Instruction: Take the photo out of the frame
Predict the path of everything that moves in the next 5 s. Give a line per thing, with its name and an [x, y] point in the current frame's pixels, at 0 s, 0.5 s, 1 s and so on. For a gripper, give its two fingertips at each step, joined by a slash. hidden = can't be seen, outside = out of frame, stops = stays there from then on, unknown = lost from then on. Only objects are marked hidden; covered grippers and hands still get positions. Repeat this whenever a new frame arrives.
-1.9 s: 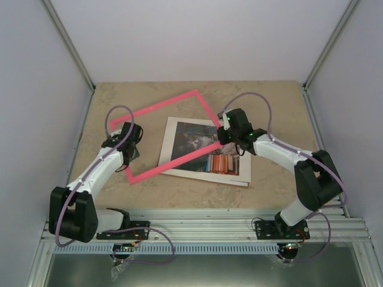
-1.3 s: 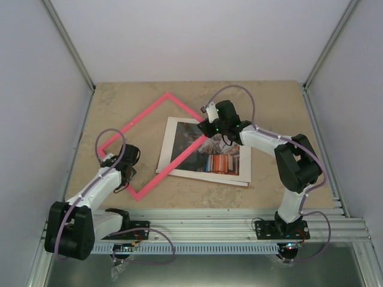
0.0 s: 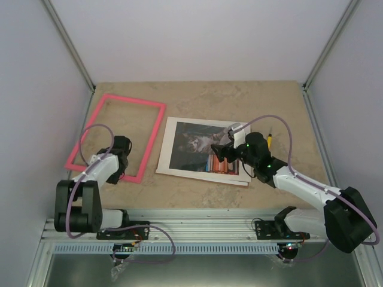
robot's left gripper: [107, 176]/[109, 172] [110, 175]/[112, 169] [107, 170]/[115, 153] [136, 157]/[152, 143] [167, 168]/[186, 160] [172, 175]/[191, 168] [174, 173]/[193, 166] [176, 171]/[195, 164] stops
robot's right gripper: [211, 146]/[229, 136] [213, 143]/[230, 134] [214, 145]/[232, 137] [225, 151]/[244, 148] [233, 163]/[252, 164] [236, 172]/[254, 176] [232, 171]/[249, 175] [232, 166]/[248, 170] [232, 160]/[249, 164] [233, 163]/[250, 165] [232, 168]/[249, 170]

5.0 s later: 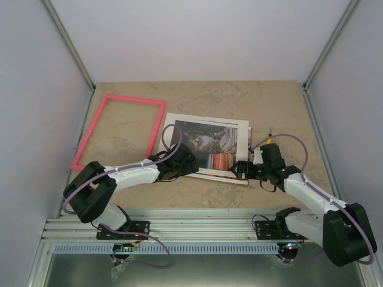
white mat border: [205, 145] [205, 143] [205, 142] [205, 139] stops
robot's right gripper: [231, 169]/[248, 171] [223, 178]/[240, 178] [221, 175]/[238, 175] [219, 166]/[237, 167] [222, 160]/[241, 160] [232, 166]/[249, 168] [235, 175]/[253, 180] [234, 175]/[251, 181] [235, 175]/[251, 180] stops

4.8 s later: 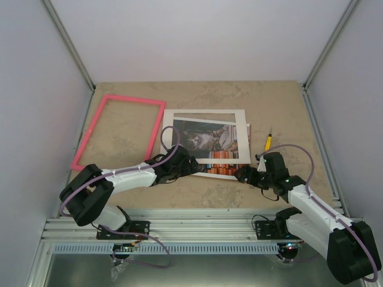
robot's right gripper: [235, 173]/[250, 179] [235, 173]/[249, 179] [235, 173]/[250, 179] [234, 172]/[247, 179] [237, 170]/[248, 179] [236, 169]/[247, 179] [238, 168]/[249, 180] [237, 165]/[246, 179] [238, 166]/[245, 178] [238, 165]/[244, 174] [240, 165]/[243, 170]

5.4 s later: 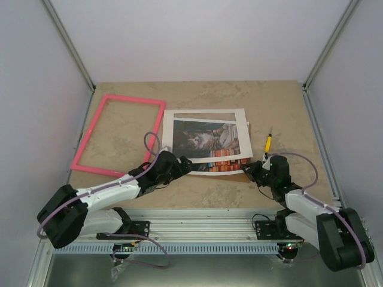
cat and books photo: [206, 146] [209, 146] [214, 148] [221, 154] [232, 156] [233, 145] [233, 125] [233, 103] [222, 106] [213, 121] [212, 131]
robot's left gripper: [175, 172]/[192, 163] [169, 169]/[184, 159] [164, 168]/[180, 157] [161, 169]/[176, 158] [159, 168]/[174, 156] [155, 164]/[169, 152] [154, 163]/[168, 150] [161, 157]/[175, 145] [164, 150]/[176, 138] [173, 155]/[184, 142] [184, 163]/[191, 149]
robot's right gripper: [242, 166]/[242, 166] [244, 162]/[244, 162] [246, 160]/[247, 160] [251, 157]/[251, 157] [260, 150]/[260, 150] [261, 130]/[261, 130] [256, 99]/[256, 99] [248, 74]/[248, 74] [241, 94]/[241, 94] [238, 135]/[238, 135] [236, 143]/[236, 144]

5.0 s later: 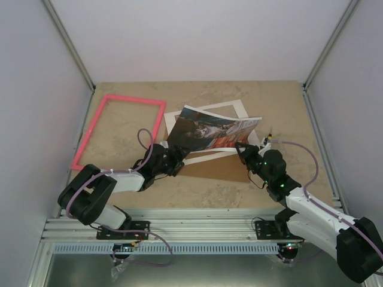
cat and books photo: [212, 132] [211, 135] [211, 137] [212, 140] [211, 146] [208, 156] [204, 151] stops
robot's left gripper: [184, 163]/[191, 149] [192, 159]/[195, 153] [195, 155]/[195, 155] [194, 150]/[194, 150] [187, 149]/[187, 149] [177, 153]/[177, 153] [173, 144]/[173, 144] [171, 136]/[177, 139] [158, 125]/[173, 128] [111, 127]/[137, 121] [87, 136]/[113, 123]
robot's right gripper: [236, 144]/[236, 144] [236, 148]/[236, 149] [237, 151]/[238, 154] [245, 151]/[254, 159] [252, 151]/[268, 156] [251, 153]/[268, 155] [250, 153]/[267, 154] [249, 154]/[266, 155] [252, 150]/[271, 152] [258, 140]/[280, 142] [254, 141]/[276, 142]

